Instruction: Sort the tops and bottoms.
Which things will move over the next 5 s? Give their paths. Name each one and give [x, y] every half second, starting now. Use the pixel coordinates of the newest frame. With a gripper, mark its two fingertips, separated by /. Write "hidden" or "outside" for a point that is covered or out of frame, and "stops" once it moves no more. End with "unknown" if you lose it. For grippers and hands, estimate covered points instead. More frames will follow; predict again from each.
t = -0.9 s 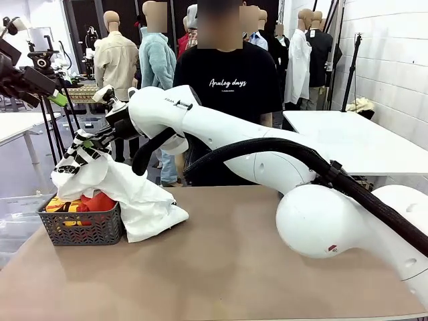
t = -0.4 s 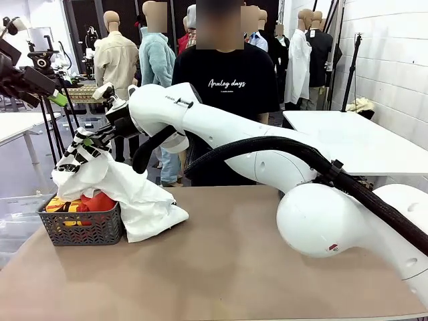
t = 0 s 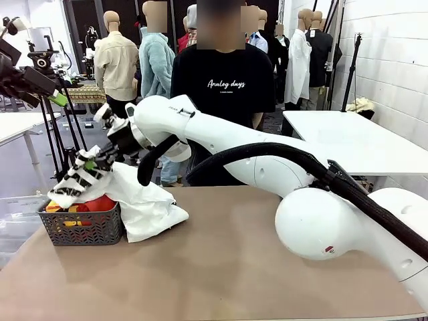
robot's right gripper: [87, 166]/[87, 167] [90, 191]/[89, 192] [93, 200]/[93, 201] [94, 202]/[94, 203] [94, 204]/[93, 205] [97, 212]/[97, 212] [97, 202]/[95, 209] [96, 185]/[92, 201] [90, 172]/[86, 190] stops

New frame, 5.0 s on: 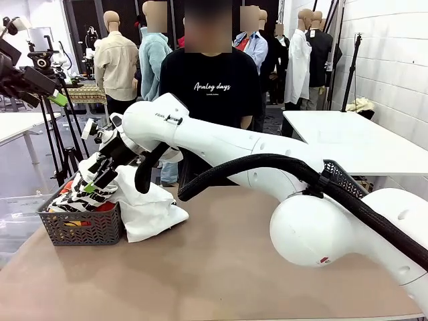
robot's right gripper: [90, 172]/[86, 189] [90, 172]/[86, 189] [90, 172]/[86, 189] [91, 169]/[86, 186] [105, 131]/[95, 145] [150, 99]/[134, 106] [162, 77]/[142, 81] [170, 74]/[148, 74] [174, 75]/[151, 74] [211, 80]/[188, 78] [272, 47]/[244, 41]

